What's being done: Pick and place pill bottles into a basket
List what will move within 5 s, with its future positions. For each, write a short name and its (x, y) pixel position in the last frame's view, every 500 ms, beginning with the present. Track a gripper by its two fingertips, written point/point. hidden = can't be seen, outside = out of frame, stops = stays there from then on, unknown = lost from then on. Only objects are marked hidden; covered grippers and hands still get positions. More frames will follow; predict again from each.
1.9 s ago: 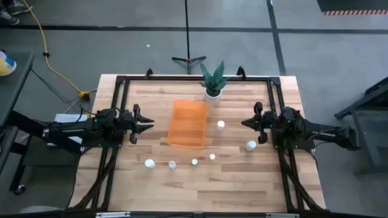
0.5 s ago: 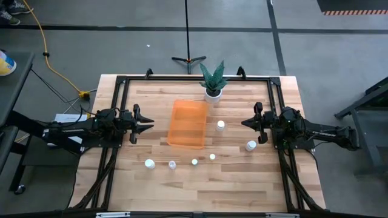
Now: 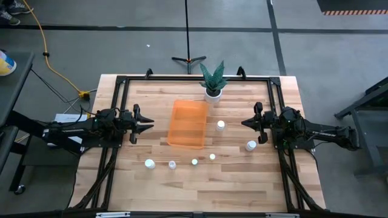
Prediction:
robot's right gripper: (241, 123)/(241, 122) (241, 123)/(241, 122) (241, 123)/(241, 122) (241, 123)/(241, 122) (242, 123)/(241, 122) (242, 117)/(242, 116) (236, 118)/(237, 109) (222, 123)/(223, 113) (218, 127)/(219, 117) (217, 129)/(218, 119) (217, 130)/(219, 120)

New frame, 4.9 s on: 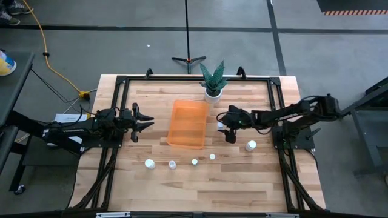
white pill bottle: (221, 126) (221, 126) (213, 119) (206, 112) (202, 112) (199, 112) (199, 113) stops
robot's right gripper: (217, 130)/(219, 120) (218, 129)/(219, 120) (213, 124)/(215, 118) (203, 114)/(204, 108) (194, 111)/(196, 105) (195, 113)/(197, 108) (197, 116)/(198, 111) (196, 117)/(198, 110) (201, 121)/(202, 113) (228, 140)/(229, 130) (246, 150)/(248, 140)

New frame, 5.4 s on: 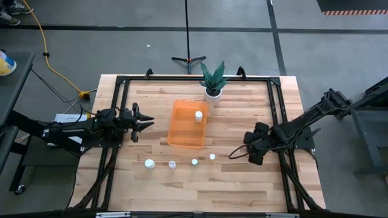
white pill bottle: hidden hidden hidden hidden hidden (222, 138) (205, 129) (197, 125) (197, 126) (199, 126) hidden
robot's right gripper: (249, 150)/(251, 140) (250, 149)/(252, 140) (250, 149)/(252, 140) (250, 148)/(251, 142) (246, 149)/(247, 143) (223, 141)/(223, 135) (204, 130)/(204, 124) (197, 126)/(196, 120) (199, 127)/(198, 122) (199, 129)/(198, 122) (196, 128)/(195, 119)

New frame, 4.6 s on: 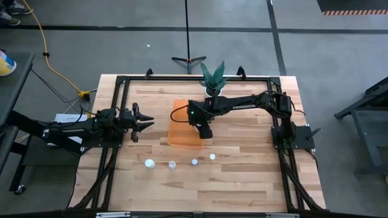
robot's right gripper: (199, 129)/(198, 122) (193, 126)/(192, 117) (200, 151)/(196, 142) (207, 160)/(204, 150) (210, 160)/(208, 150) (210, 162)/(208, 152) (211, 162)/(209, 152) (211, 161)/(210, 155) (205, 160)/(204, 155) (196, 142)/(195, 138) (195, 139)/(194, 135)

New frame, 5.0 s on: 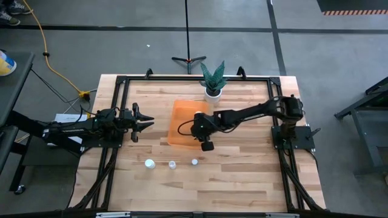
robot's right gripper: (195, 139)/(194, 135) (196, 140)/(195, 137) (196, 141)/(195, 135) (185, 140)/(183, 134) (190, 165)/(187, 161) (192, 167)/(189, 160) (195, 167)/(190, 157) (195, 168)/(191, 158) (194, 168)/(190, 158) (194, 166)/(191, 159) (193, 165)/(191, 161)

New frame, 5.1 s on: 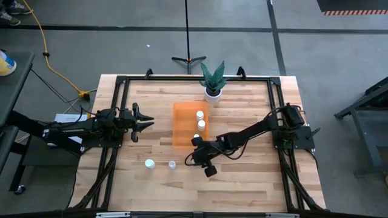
small white-capped pill bottle: (194, 161) (192, 150) (190, 139) (189, 131) (190, 133) (190, 135) hidden hidden hidden (191, 136) (191, 136)
robot's right gripper: (193, 165)/(191, 161) (191, 153)/(189, 149) (188, 131)/(187, 127) (187, 134)/(186, 130) (188, 137)/(187, 133) (188, 138)/(188, 133) (182, 138)/(180, 132) (181, 152)/(179, 142) (205, 139)/(204, 133) (241, 125)/(241, 123) (243, 128)/(243, 126)

